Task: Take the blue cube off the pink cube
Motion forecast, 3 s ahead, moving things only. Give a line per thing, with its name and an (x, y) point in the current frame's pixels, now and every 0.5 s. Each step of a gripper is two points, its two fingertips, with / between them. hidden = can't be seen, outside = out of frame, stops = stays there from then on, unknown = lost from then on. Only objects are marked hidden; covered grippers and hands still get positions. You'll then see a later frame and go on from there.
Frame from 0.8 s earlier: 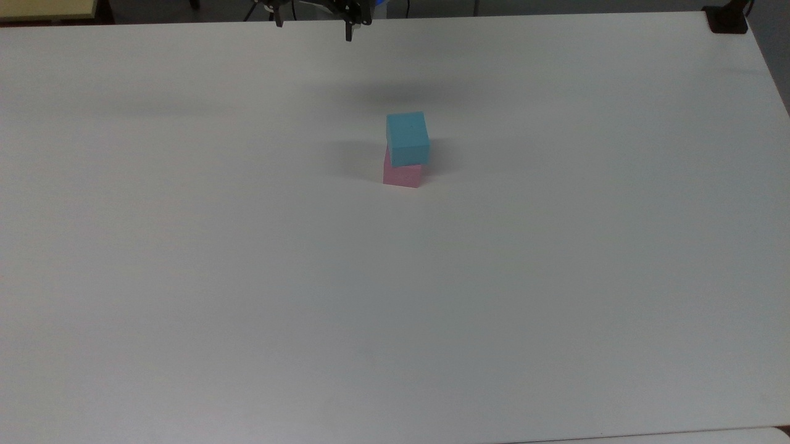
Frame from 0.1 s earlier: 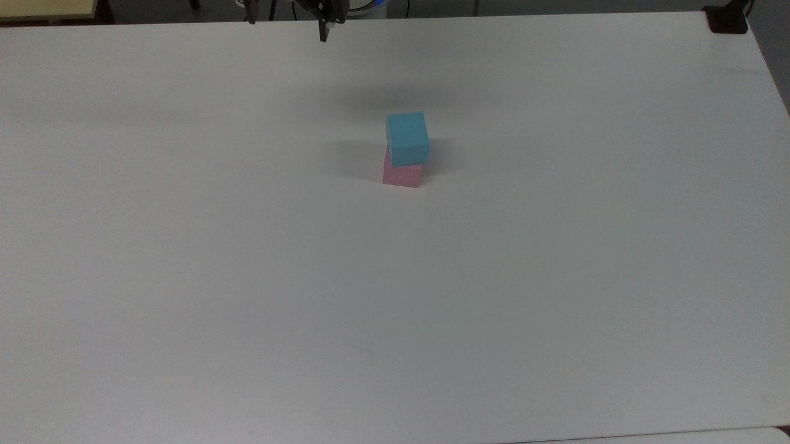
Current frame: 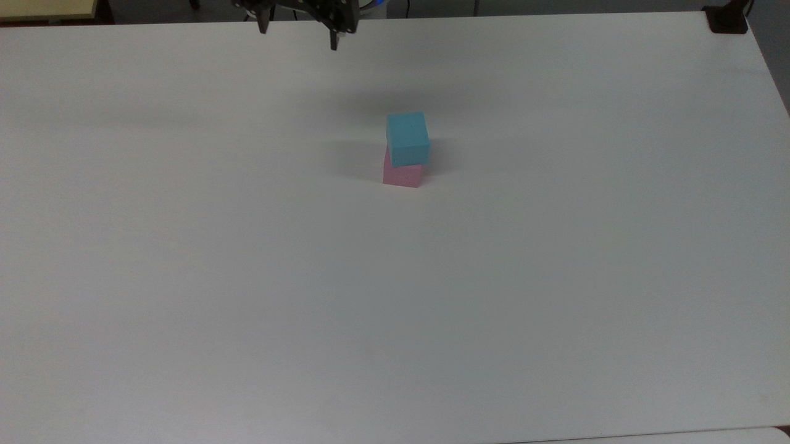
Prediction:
blue cube: (409, 139) (409, 139) (409, 139) (390, 140) (298, 160) (250, 203) (246, 221)
robot gripper: (263, 32)/(333, 49) (347, 98)/(412, 104) (383, 135)/(438, 137) (369, 144)/(416, 142) (275, 162)/(321, 161) (226, 203)/(271, 206) (204, 201)/(264, 210)

